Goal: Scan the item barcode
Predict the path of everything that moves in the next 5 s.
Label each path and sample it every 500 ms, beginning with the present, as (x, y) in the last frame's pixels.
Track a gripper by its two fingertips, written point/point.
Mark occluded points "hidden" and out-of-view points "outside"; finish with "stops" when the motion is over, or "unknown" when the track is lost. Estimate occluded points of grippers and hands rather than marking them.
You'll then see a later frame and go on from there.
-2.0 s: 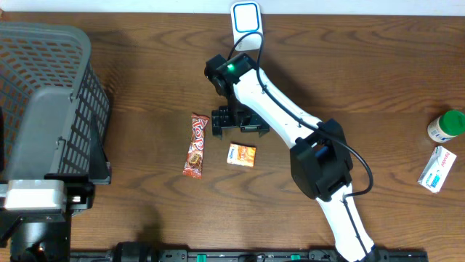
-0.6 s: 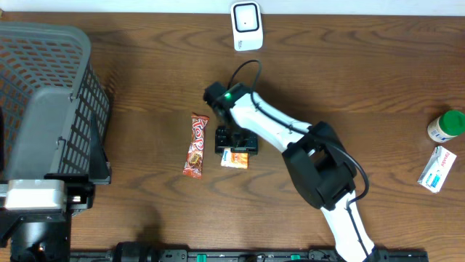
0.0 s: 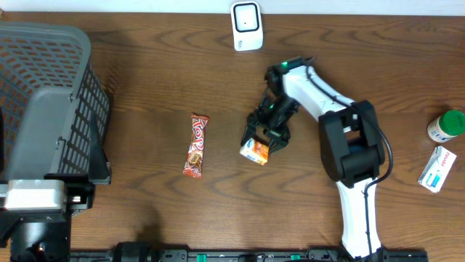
small orange and white packet: (255, 151) (259, 132) (252, 81) (248, 57) hidden hidden (257, 79) (263, 101) (267, 117) stops
robot's right gripper: (243, 145)/(263, 155) (247, 127)/(264, 139) (244, 64)/(262, 72) (249, 19)/(274, 25) (236, 47)/(266, 51) (238, 51)/(265, 56) (246, 59)/(264, 62) (252, 96)/(275, 99) (246, 102)/(275, 106) (254, 106)/(285, 119) (256, 115)/(282, 132)

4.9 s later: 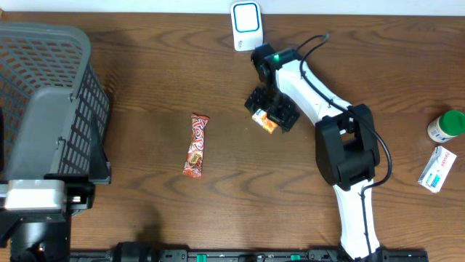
small orange and white packet: (267, 119) (269, 121) (269, 124) (261, 117) (247, 92) (251, 67) hidden hidden hidden hidden hidden
robot's left gripper: (1, 106)/(90, 111) (1, 106)/(90, 111) (1, 106)/(90, 111) (1, 106)/(90, 111) (54, 121)/(119, 132) (102, 207)/(146, 223) stops
robot's right gripper: (255, 113)/(282, 130) (260, 113)/(281, 125) (264, 115)/(280, 121) (255, 108)/(271, 114) (237, 85)/(254, 90) (241, 56)/(260, 59) (246, 8)/(263, 9) outside (246, 16)/(263, 16) (302, 31)/(322, 33) (387, 80)/(406, 87)

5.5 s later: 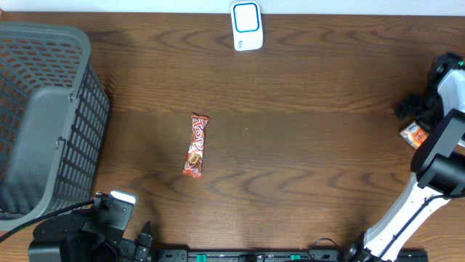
red wrapped candy bar: (196, 146) (196, 146) (196, 146) (196, 146) (196, 146) (196, 146) (200, 149) (235, 138) (282, 97) (275, 95) (253, 106)
robot's right gripper: (406, 117)/(434, 136) (374, 40)/(405, 61) (213, 108)/(247, 108) (188, 114)/(217, 107) (188, 133)/(212, 121) (189, 134)/(210, 119) (200, 131)/(201, 130) (236, 119)/(237, 119) (296, 90)/(297, 89) (280, 71)/(282, 72) (237, 79)/(257, 78)

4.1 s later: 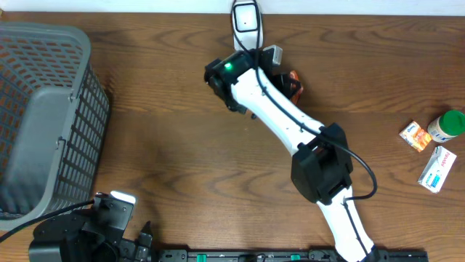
red wrapped candy bar: (292, 87) (270, 98) (248, 108) (245, 123) (245, 123) (245, 123) (245, 123) (245, 122) (245, 120) (227, 112) (210, 103)
robot's right gripper: (295, 85)/(296, 85) (278, 69)/(280, 69) (228, 84)/(249, 82) (215, 98)/(244, 89) (212, 107)/(242, 97) (212, 121)/(245, 123) (204, 115)/(231, 133) (205, 116)/(221, 136) (220, 113)/(230, 130) (220, 118)/(228, 132) (215, 121)/(215, 121)

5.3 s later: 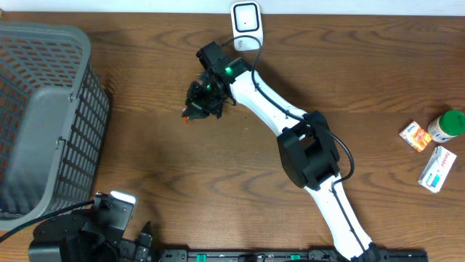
red wrapped candy bar: (199, 98) (179, 106) (170, 123) (182, 134) (176, 136) (173, 137) (173, 137) (173, 138) (171, 141) (179, 143) (252, 122)
robot's right gripper: (184, 116)/(184, 116) (177, 128)/(177, 128) (168, 146)/(168, 146) (190, 155)/(193, 148) (200, 134)/(210, 131) (184, 112)/(199, 104) (170, 112)/(183, 101) (170, 120)/(176, 115) (171, 119)/(174, 116) (182, 120)/(182, 120) (264, 88)/(264, 88)

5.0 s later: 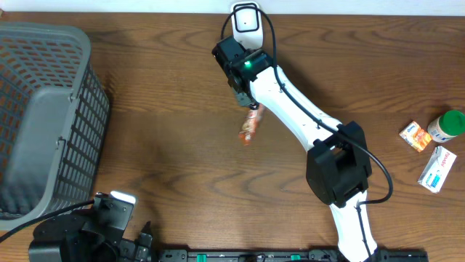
red wrapped candy bar: (252, 122) (290, 84) (258, 82) (231, 116) (223, 120) (214, 124) (214, 124) (214, 124) (209, 116) (204, 126) (192, 164)
robot's right gripper: (264, 88)/(264, 88) (288, 66)/(288, 66) (249, 69)/(249, 69) (207, 110)/(207, 106) (183, 158)/(181, 140) (216, 137)/(224, 117) (196, 132)/(215, 115) (188, 125)/(203, 114) (192, 118)/(207, 107) (209, 114)/(210, 114) (170, 142)/(186, 137)

